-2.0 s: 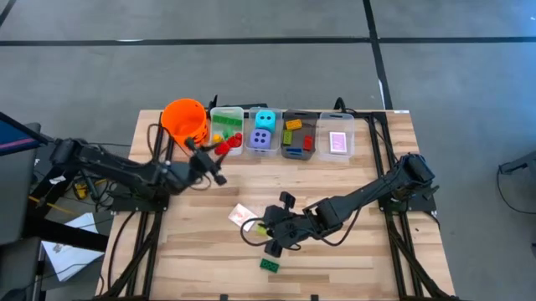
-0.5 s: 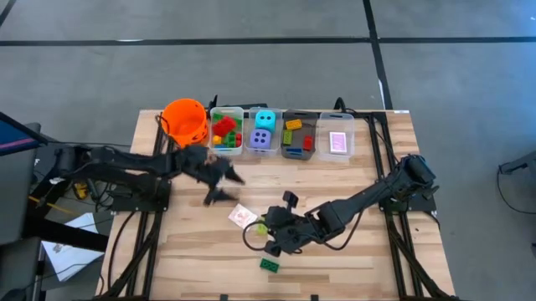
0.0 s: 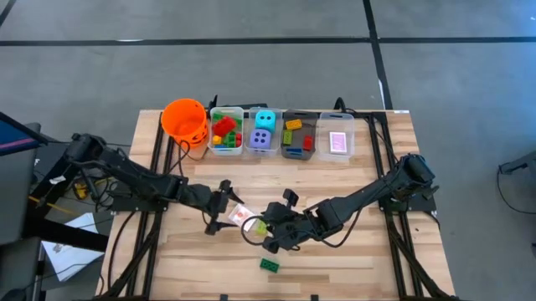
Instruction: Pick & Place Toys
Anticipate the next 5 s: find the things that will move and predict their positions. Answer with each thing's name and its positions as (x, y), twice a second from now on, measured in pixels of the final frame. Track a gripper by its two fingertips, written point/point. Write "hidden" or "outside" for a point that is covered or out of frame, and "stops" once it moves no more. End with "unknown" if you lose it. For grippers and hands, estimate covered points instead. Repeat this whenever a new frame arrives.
robot's left gripper: (244, 203)/(238, 225) (249, 201)/(245, 223) (254, 206)/(250, 229) (266, 214)/(263, 236) (263, 215)/(260, 237) (263, 217)/(259, 237) (264, 221)/(262, 235) (266, 224)/(264, 232) (267, 224)/(264, 232) (266, 227)/(262, 238) (264, 231)/(263, 235)
robot's right gripper: (259, 217)/(261, 213) (289, 214)/(291, 211) (287, 208)/(291, 203) stops

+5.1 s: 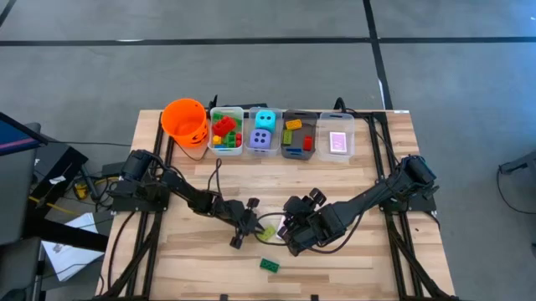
lime green brick: (268, 233) (270, 234) (271, 234) (271, 234) (271, 234) (271, 234) (271, 234) (263, 236) (251, 240) (241, 243) (241, 243)
robot's left gripper: (264, 232)/(263, 234) (265, 233)/(265, 233) (270, 229)/(266, 238) (275, 227)/(269, 242) (276, 227)/(270, 242) (280, 231)/(275, 245) (279, 234)/(276, 243) (280, 236)/(278, 241) (283, 214)/(282, 214) (265, 209)/(263, 214) (252, 238)/(242, 253)
robot's right gripper: (285, 212)/(293, 203) (285, 212)/(293, 203) (285, 212)/(293, 203) (285, 212)/(293, 203) (285, 212)/(293, 202) (285, 212)/(293, 202) (285, 212)/(293, 202) (285, 212)/(293, 202) (285, 204)/(294, 195) (292, 209)/(301, 199) (290, 204)/(299, 194)

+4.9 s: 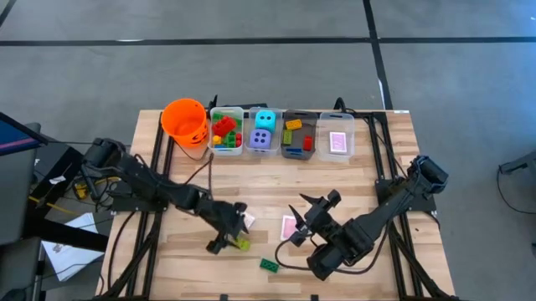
dark green brick: (270, 265) (270, 265) (270, 265) (270, 265) (273, 258) (279, 235) (270, 224) (263, 218) (262, 217) (260, 216) (265, 212)
robot's left gripper: (247, 234)/(240, 247) (264, 250)/(254, 266) (269, 254)/(260, 270) (273, 258)/(264, 274) (271, 259)/(267, 266) (285, 225)/(284, 233) (278, 189)/(279, 197) (259, 214)/(254, 221) (259, 216)/(254, 223) (260, 212)/(256, 220) (261, 211)/(257, 219)
robot's right gripper: (290, 204)/(299, 194) (289, 204)/(299, 194) (289, 206)/(298, 196) (288, 205)/(297, 195) (288, 205)/(297, 195) (288, 204)/(297, 194) (288, 210)/(296, 200) (271, 221)/(275, 208) (268, 220)/(270, 207) (265, 221)/(265, 209) (263, 223)/(263, 212)

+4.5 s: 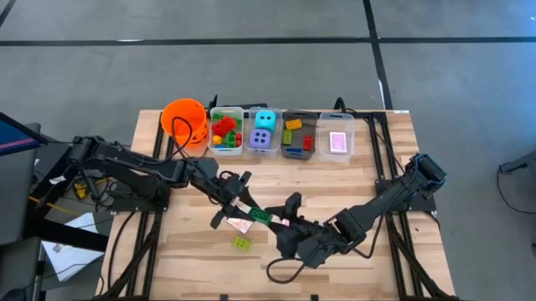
dark green brick: (260, 216) (265, 212) (269, 207) (279, 194) (311, 151) (320, 132) hidden (306, 130) stops
robot's left gripper: (260, 212)/(256, 220) (261, 211)/(257, 219) (263, 206)/(257, 218) (262, 190)/(258, 206) (260, 182)/(257, 197) (260, 183)/(258, 197) (259, 184)/(258, 197) (259, 184)/(258, 197) (254, 210)/(248, 223) (238, 236)/(231, 248) (231, 227)/(226, 239)
robot's right gripper: (265, 221)/(265, 209) (263, 223)/(263, 212) (263, 221)/(263, 215) (280, 203)/(281, 197) (307, 154)/(312, 150) (316, 134)/(321, 132) (294, 130)/(299, 127) (289, 147)/(298, 137) (280, 190)/(289, 178) (281, 202)/(291, 190) (279, 197)/(290, 186)

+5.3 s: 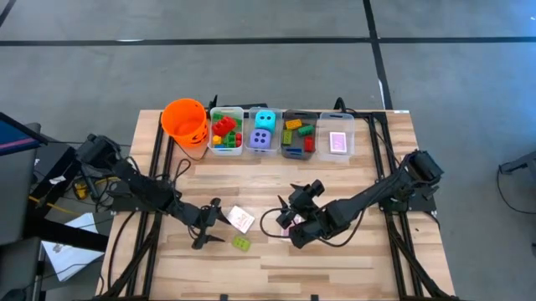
lime green brick: (241, 243) (242, 244) (242, 244) (245, 240) (246, 234) (246, 233) (246, 233) (246, 233) (246, 232) (245, 217) (244, 202)
white and red card box: (240, 219) (244, 222) (246, 226) (252, 220) (255, 214) stops
robot's left gripper: (230, 225)/(225, 241) (238, 228)/(232, 246) (243, 236)/(236, 254) (245, 227)/(239, 245) (251, 223)/(245, 242) (247, 227)/(240, 246) (246, 226)/(242, 244) (252, 226)/(250, 242) (253, 230)/(252, 237) (262, 185)/(263, 193) (255, 195)/(252, 202)
robot's right gripper: (279, 195)/(290, 184) (279, 194)/(290, 183) (279, 194)/(290, 183) (279, 194)/(290, 183) (279, 195)/(290, 184) (279, 195)/(290, 184) (279, 194)/(290, 183) (278, 194)/(290, 183) (278, 194)/(290, 184) (274, 193)/(285, 181) (271, 194)/(278, 180)

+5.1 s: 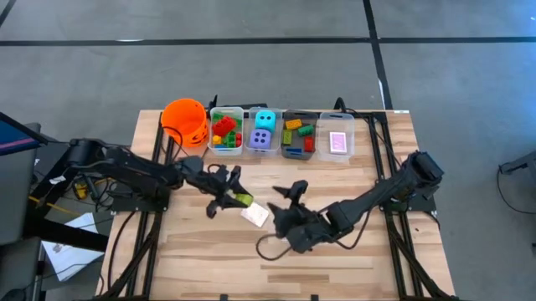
lime green brick: (244, 199) (249, 202) (254, 206) (259, 208) (260, 209) (271, 201) (293, 173) (310, 143) hidden hidden (305, 149)
robot's left gripper: (253, 199)/(249, 205) (250, 202)/(246, 209) (257, 204)/(253, 211) (269, 207)/(265, 214) (269, 208)/(265, 215) (268, 195)/(261, 211) (241, 178)/(236, 196) (241, 180)/(237, 197) (242, 182)/(239, 198) (242, 183)/(238, 199) (244, 191)/(240, 206)
robot's right gripper: (269, 200)/(274, 185) (260, 214)/(262, 198) (253, 214)/(254, 198) (252, 218)/(252, 202) (251, 211)/(251, 196) (258, 199)/(259, 194) (289, 168)/(292, 164) (303, 136)/(307, 133) (303, 133)/(308, 130) (291, 147)/(300, 138) (280, 191)/(293, 183)

